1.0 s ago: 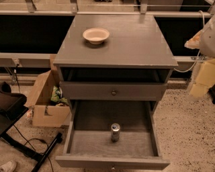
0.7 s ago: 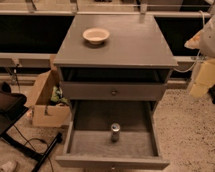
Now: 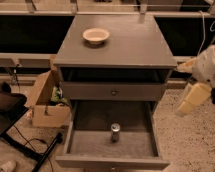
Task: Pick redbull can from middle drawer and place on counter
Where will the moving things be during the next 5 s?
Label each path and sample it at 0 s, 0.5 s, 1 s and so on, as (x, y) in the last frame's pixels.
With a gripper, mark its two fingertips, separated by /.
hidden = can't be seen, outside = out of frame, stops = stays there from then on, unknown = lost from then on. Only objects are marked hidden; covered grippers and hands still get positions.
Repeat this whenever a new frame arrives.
robot gripper with yellow fingers: (178, 115)/(177, 68) (163, 128)/(164, 86) (148, 137)/(153, 99) (145, 143)/(149, 106) (142, 146)/(146, 110) (131, 148)/(134, 115) (121, 150)/(123, 119) (116, 147)/(119, 118) (111, 143)/(115, 117) (110, 138)/(113, 120) (110, 133)/(111, 123)

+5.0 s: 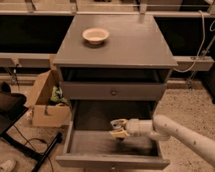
silver redbull can: (119, 131) (126, 111) (133, 90) (138, 70) (137, 52) (136, 42) (132, 47) stops
robot gripper with yellow fingers: (110, 133)/(111, 123) (116, 109)/(118, 101) (122, 86)/(126, 79) (127, 64)/(132, 59) (127, 45)/(134, 41) (126, 35)/(134, 31) (122, 41)/(131, 35) (123, 40)/(131, 35) (121, 41)/(132, 34) (117, 46)/(136, 32) (116, 45)/(139, 29)

